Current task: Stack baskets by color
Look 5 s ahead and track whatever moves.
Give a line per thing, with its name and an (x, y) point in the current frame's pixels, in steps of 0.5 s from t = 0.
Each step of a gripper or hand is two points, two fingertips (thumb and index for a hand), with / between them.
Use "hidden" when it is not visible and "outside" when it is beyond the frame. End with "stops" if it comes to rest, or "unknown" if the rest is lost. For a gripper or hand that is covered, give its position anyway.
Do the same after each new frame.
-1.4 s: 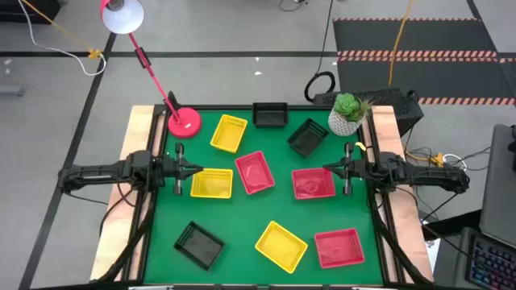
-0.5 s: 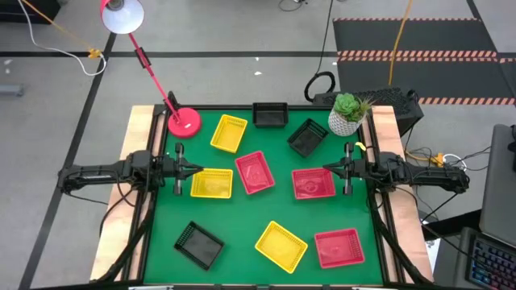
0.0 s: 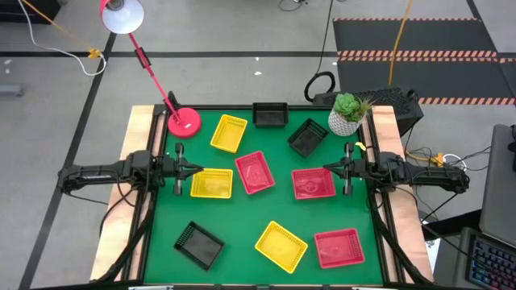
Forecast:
robot's left gripper: (204, 169)/(204, 170) (204, 169)/(204, 170) (204, 169)/(204, 171) (204, 169)/(204, 171) (204, 169)/(204, 171) (204, 169)/(204, 171) (204, 169)/(204, 170) (204, 169)/(204, 170) (200, 163)/(200, 165) (196, 142)/(196, 144) (214, 143)/(214, 145)
robot's right gripper: (322, 168)/(322, 168) (322, 168)/(322, 168) (322, 168)/(322, 168) (322, 168)/(322, 168) (330, 162)/(330, 162) (342, 147)/(342, 147) (335, 141)/(335, 141) (335, 133)/(335, 132) (329, 137)/(329, 137) (323, 143)/(323, 143) (323, 143)/(323, 143)

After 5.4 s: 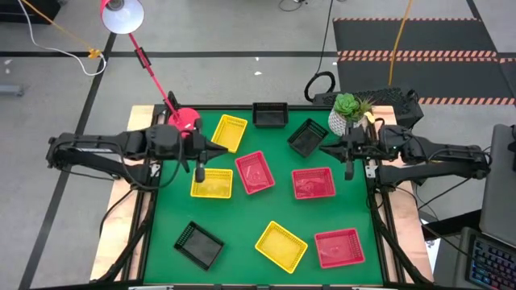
robot's right gripper: (319, 147)/(319, 147) (307, 150)/(307, 150) (303, 150)/(303, 149) (299, 152)/(299, 151) (299, 157)/(299, 157) (298, 155)/(298, 154) (302, 148)/(302, 148) (308, 146)/(308, 141) (313, 144)/(311, 137) (315, 147)/(313, 140) (316, 148)/(313, 142)

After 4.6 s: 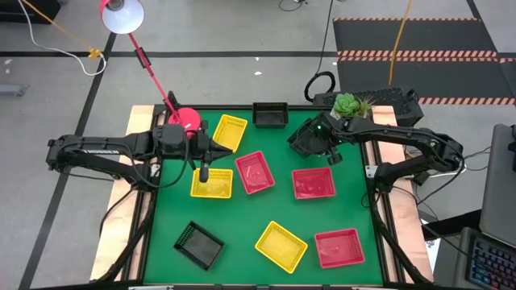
black plastic basket: (308, 138) (309, 137) (311, 137) (312, 136) (310, 135) (305, 130) (295, 122) (284, 115) (277, 106) (276, 90) (273, 94)
robot's right gripper: (316, 147)/(313, 140) (316, 150)/(314, 144) (315, 147)/(313, 143) (314, 147)/(313, 146) (312, 145)/(312, 145) (306, 142)/(306, 142) (298, 134)/(298, 134) (286, 131)/(286, 131) (279, 123)/(279, 122) (276, 107)/(277, 107) (268, 104)/(268, 104)

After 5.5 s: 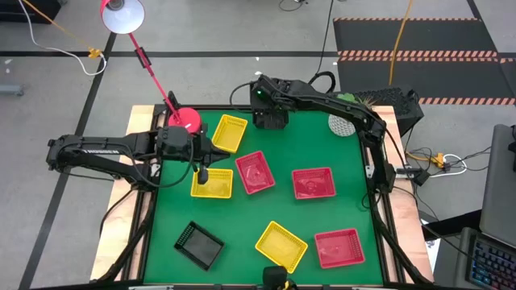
black plastic basket: (270, 97) (270, 104) (270, 111) stops
robot's left gripper: (230, 155)/(230, 157) (230, 155)/(230, 157) (230, 155)/(230, 157) (230, 155)/(230, 157) (230, 155)/(230, 157) (230, 155)/(230, 157) (229, 157)/(229, 159) (237, 169)/(237, 171) (246, 161)/(247, 163) (227, 127)/(226, 134) (217, 128)/(213, 132)
robot's right gripper: (266, 106)/(266, 106) (268, 114)/(268, 114) (268, 118)/(268, 118) (268, 119)/(268, 118) (267, 119)/(267, 117) (265, 119)/(266, 115) (273, 141)/(274, 136) (298, 171)/(299, 166) (308, 171)/(308, 165) (308, 165)/(308, 159) (309, 161)/(309, 155)

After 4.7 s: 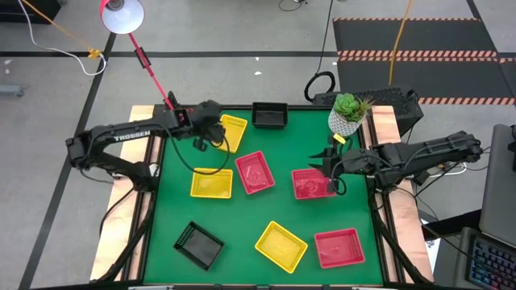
yellow plastic basket: (229, 133) (229, 133) (229, 133) (228, 132) (227, 130) (226, 127) (223, 124) (217, 119) (218, 125) (228, 150) (235, 168)
human hand: outside outside outside (199, 286)/(197, 270) (192, 287)/(187, 277) (185, 288)/(177, 284) outside outside outside outside outside
robot's left gripper: (221, 123)/(219, 129) (215, 127)/(210, 130) (218, 130)/(209, 132) (219, 132)/(212, 133) (217, 133)/(216, 134) (216, 131)/(215, 131) (215, 133)/(215, 133) (211, 128)/(211, 128) (211, 138)/(211, 138) (227, 171)/(227, 171) (230, 186)/(230, 186)

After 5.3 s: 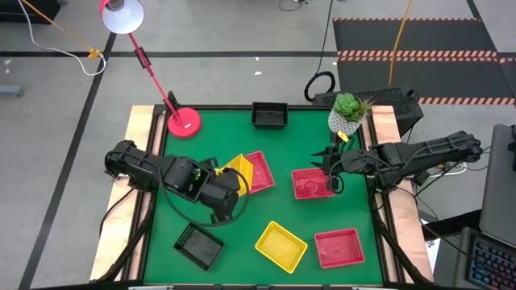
yellow plastic basket: (233, 175) (225, 177) (215, 177) (210, 175) (210, 175) (206, 174) (212, 177) (212, 180) stops
robot's left gripper: (228, 193)/(228, 193) (223, 195)/(223, 195) (211, 191)/(211, 192) (206, 188)/(206, 189) (207, 189)/(207, 190) (204, 187)/(204, 189) (209, 190)/(209, 192) (207, 191)/(208, 193) (207, 189)/(208, 194) (215, 188)/(215, 192) (238, 164)/(238, 164)

